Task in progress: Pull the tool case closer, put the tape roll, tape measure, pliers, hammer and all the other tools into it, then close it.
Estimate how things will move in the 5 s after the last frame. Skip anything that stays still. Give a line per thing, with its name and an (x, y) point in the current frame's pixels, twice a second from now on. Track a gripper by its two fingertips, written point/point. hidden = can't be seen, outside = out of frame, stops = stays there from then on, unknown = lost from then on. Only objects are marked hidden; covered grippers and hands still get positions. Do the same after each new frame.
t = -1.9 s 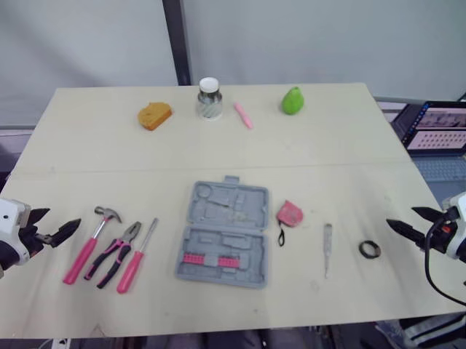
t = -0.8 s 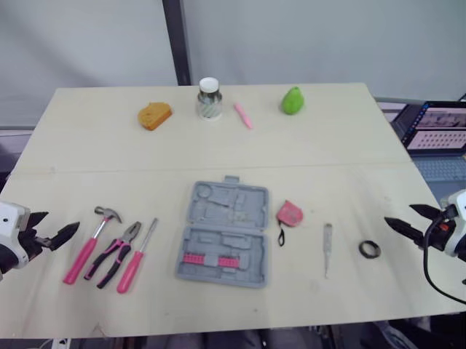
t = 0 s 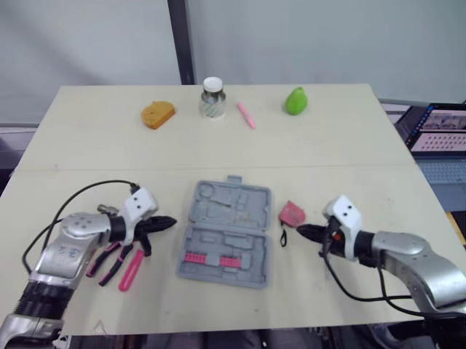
gray plastic tool case: (227, 232) (232, 232) (232, 239) (230, 251) (226, 267) (224, 279) (223, 284) (223, 288) stops
left gripper: (176, 220)/(176, 222) (191, 224)/(191, 226) (195, 231)/(195, 233) (193, 244)/(193, 245) (188, 260)/(188, 261) (185, 272)/(185, 273) (184, 277)/(184, 279) (183, 282)/(183, 284) (169, 262)/(170, 265) (132, 238)/(138, 243) (46, 226)/(71, 236)
right gripper: (296, 228)/(296, 230) (282, 234)/(282, 236) (272, 235)/(272, 237) (266, 244)/(266, 246) (264, 259)/(264, 260) (262, 270)/(262, 271) (262, 275)/(262, 276) (262, 280)/(262, 281) (290, 268)/(289, 270) (344, 253)/(339, 258) (447, 246)/(425, 258)

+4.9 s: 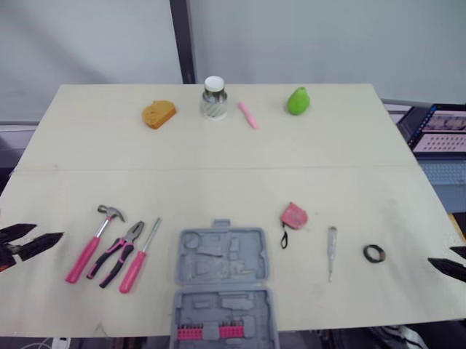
black tape roll: (374, 253) (374, 253) (374, 252) (374, 251) (375, 251) (375, 252) (366, 245) (304, 213) (230, 224) (201, 230) (189, 235)
left gripper: (37, 225)/(63, 233) (84, 228)/(104, 245) (188, 223)/(197, 254) (271, 219)/(271, 261) (274, 221)/(274, 263) (277, 223)/(277, 266) (269, 223)/(270, 264) (212, 218)/(222, 253) (167, 240)/(187, 270) (160, 241)/(183, 269) (154, 241)/(179, 266)
right gripper: (449, 248)/(427, 259) (435, 238)/(415, 256) (404, 247)/(389, 263) (378, 253)/(368, 267) (375, 253)/(368, 263) (371, 253)/(367, 259) (359, 246)/(357, 249) (300, 217)/(299, 220) (226, 227)/(225, 230) (197, 232)/(196, 235) (183, 235)/(183, 238)

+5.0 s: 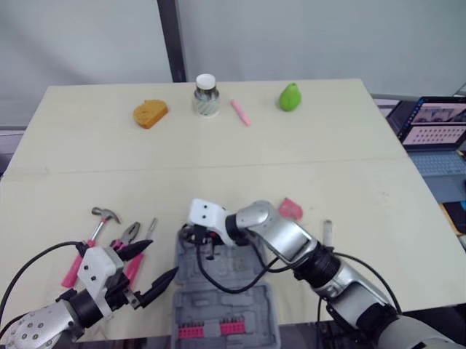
left gripper: (154, 241)/(179, 266) (149, 242)/(175, 267) (146, 242)/(173, 265) (147, 238)/(174, 263) (148, 237)/(175, 262) (146, 241)/(173, 266) (146, 242)/(174, 266) (149, 240)/(176, 265) (149, 238)/(176, 262) (121, 224)/(148, 245) (83, 209)/(109, 226)
right gripper: (183, 235)/(183, 238) (184, 238)/(183, 241) (183, 241)/(183, 244) (183, 241)/(183, 244) (183, 237)/(182, 250) (183, 228)/(180, 244) (181, 230)/(179, 238) (179, 238)/(179, 241) (179, 239)/(178, 242) (241, 226)/(235, 238) (332, 213)/(318, 235)

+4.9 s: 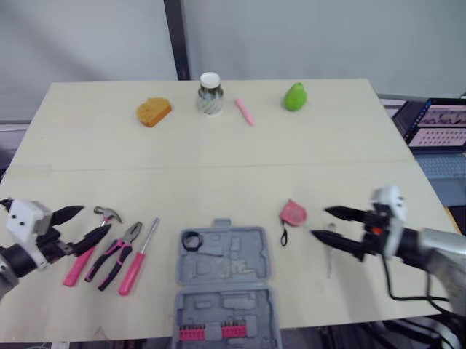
pink tape measure: (293, 214) (292, 213) (290, 212) (288, 210) stops
left gripper: (84, 207)/(111, 224) (77, 215)/(101, 233) (107, 220)/(126, 244) (194, 220)/(204, 255) (228, 218)/(235, 257) (227, 217)/(235, 255) (230, 218)/(238, 256) (232, 218)/(241, 256) (234, 218)/(244, 255) (237, 218)/(247, 255) (231, 227)/(239, 266)
right gripper: (323, 209)/(310, 232) (366, 228)/(347, 246) (368, 236)/(347, 250) (310, 227)/(289, 239) (285, 224)/(268, 234) (281, 221)/(265, 230) (278, 216)/(263, 225) (276, 213)/(265, 224) (275, 213)/(266, 224) (273, 212)/(265, 225) (279, 219)/(273, 234)

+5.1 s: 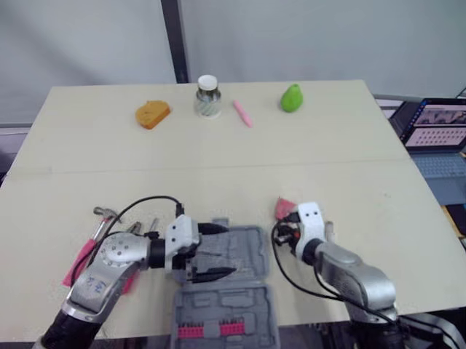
pink tape measure: (287, 210) (285, 249) (284, 267) (284, 272) (283, 277) (285, 278) (284, 276) (284, 275) (284, 274) (288, 265) (264, 224)
left gripper: (229, 230)/(237, 269) (224, 247)/(226, 289) (222, 255)/(222, 300) (223, 257)/(222, 304) (223, 260)/(222, 307) (221, 270)/(219, 321) (221, 270)/(221, 320) (222, 268)/(222, 318) (222, 266)/(221, 316) (218, 262)/(222, 309) (208, 234)/(218, 273)
right gripper: (280, 221)/(275, 236) (290, 267)/(285, 274) (298, 282)/(293, 291) (307, 275)/(299, 294) (315, 268)/(305, 297) (298, 259)/(299, 298) (288, 256)/(294, 294) (282, 255)/(288, 291) (277, 255)/(282, 289) (282, 252)/(286, 280) (264, 212)/(264, 238)

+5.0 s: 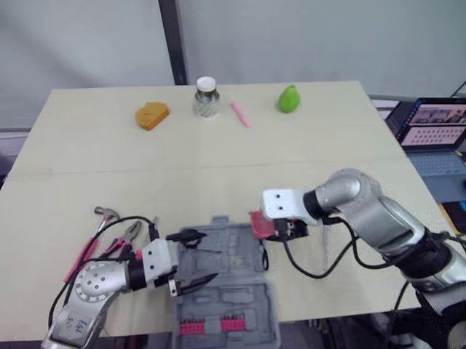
pink tape measure: (264, 224) (261, 232) (255, 235) (248, 236) (243, 236) stops
right gripper: (264, 212)/(264, 238) (259, 219)/(260, 246) (253, 223)/(253, 249) (246, 224)/(246, 249) (241, 224)/(242, 249) (239, 224)/(240, 249) (238, 224)/(239, 249) (237, 219)/(239, 252) (232, 212)/(234, 239) (232, 220)/(233, 238) (232, 225)/(232, 238)

